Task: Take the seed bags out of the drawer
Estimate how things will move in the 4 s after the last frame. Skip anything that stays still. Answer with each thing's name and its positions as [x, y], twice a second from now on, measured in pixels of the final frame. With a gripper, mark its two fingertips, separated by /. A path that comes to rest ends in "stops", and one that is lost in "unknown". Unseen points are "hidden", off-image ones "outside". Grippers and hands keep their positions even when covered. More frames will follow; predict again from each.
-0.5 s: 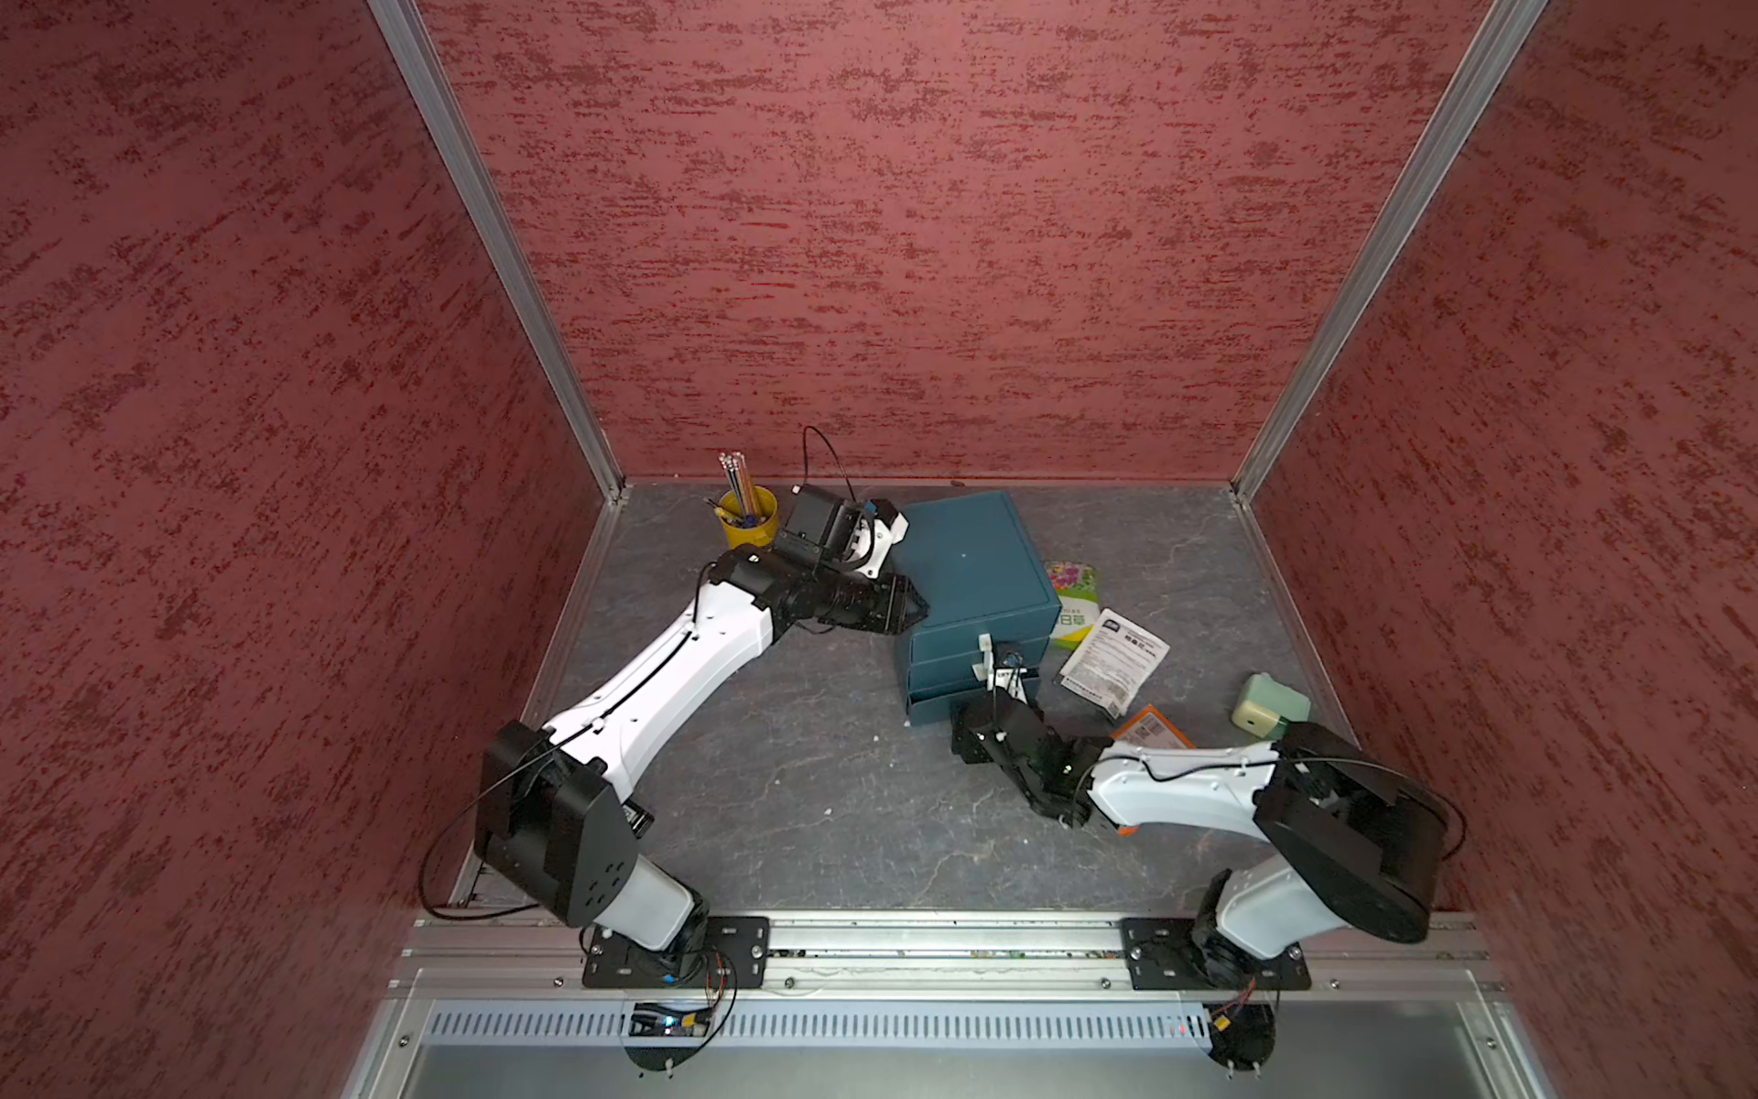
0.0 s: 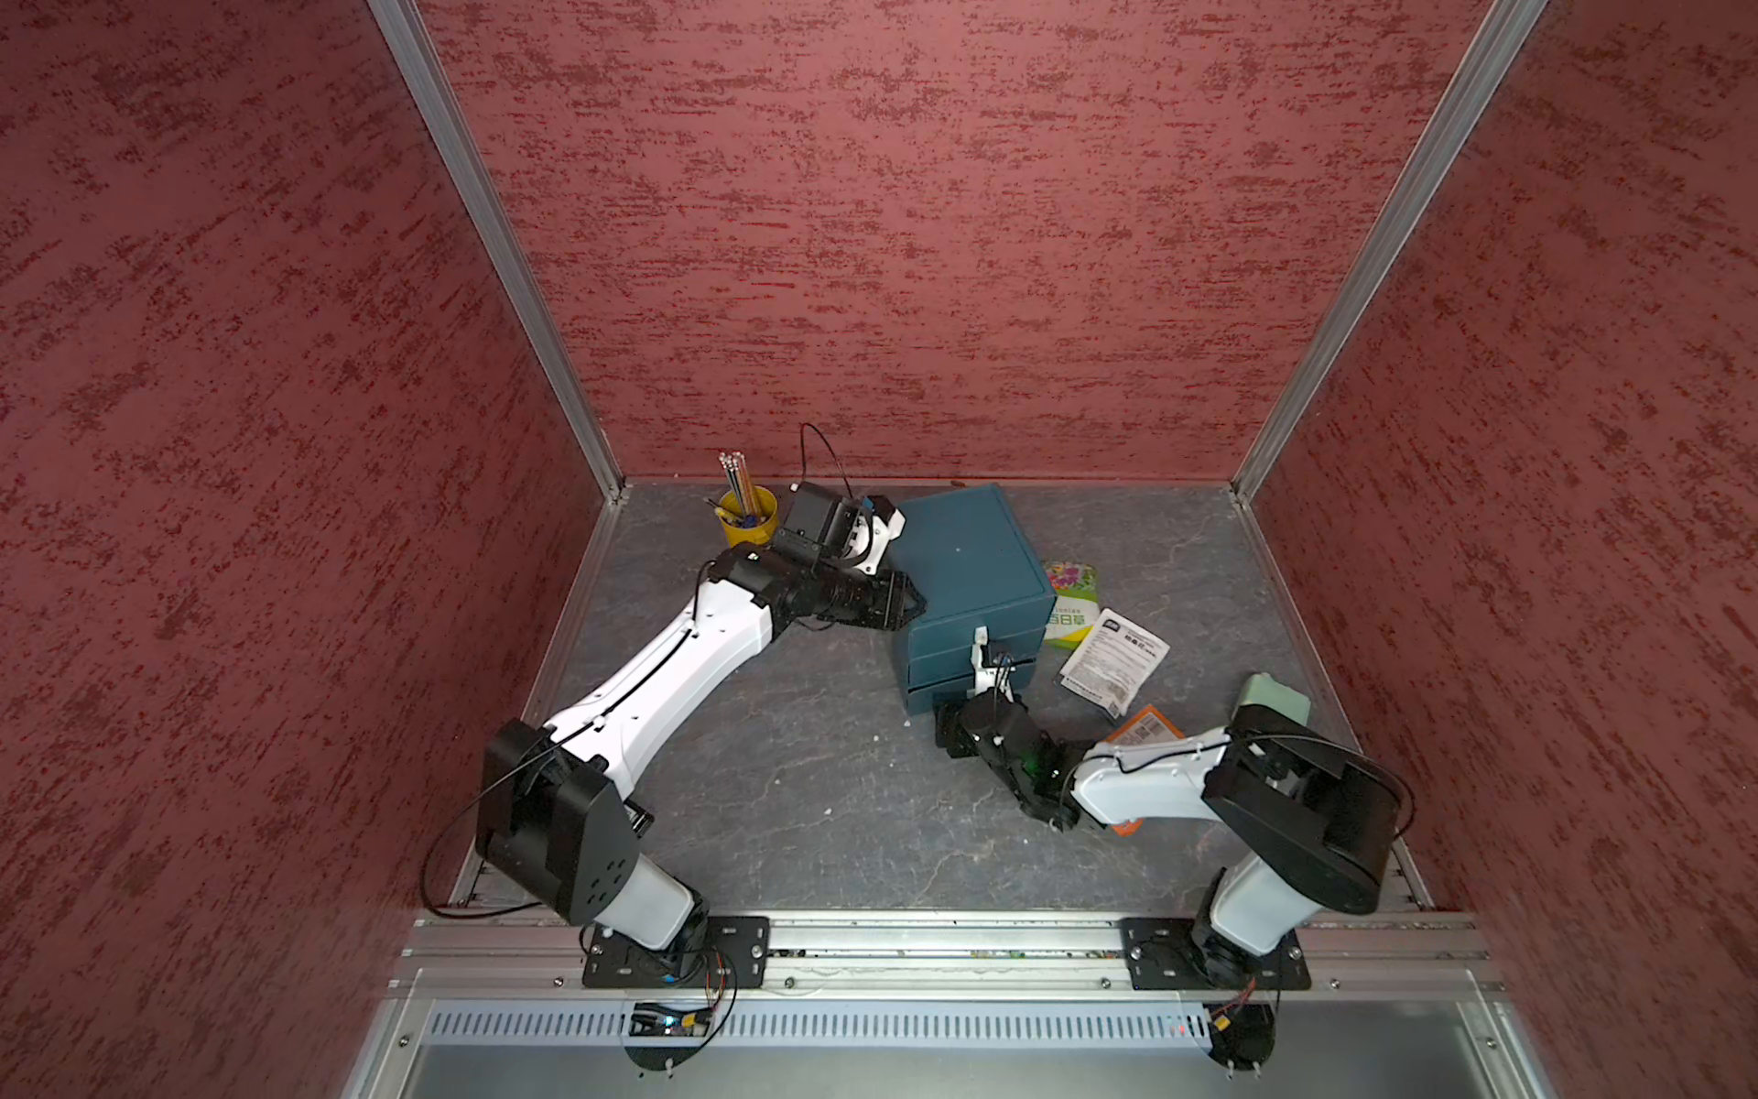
left gripper: [923, 607]/[923, 596] [917, 612]/[917, 600] [910, 618]/[910, 605] [871, 641]/[872, 624] [801, 668]/[803, 644] [759, 661]/[756, 632] [755, 648]/[755, 615] stops
right gripper: [939, 717]/[953, 706] [971, 716]/[981, 702] [1003, 715]/[1008, 698] [1054, 695]/[1060, 673] [1106, 658]/[1116, 633] [1116, 641]/[1124, 616] stops

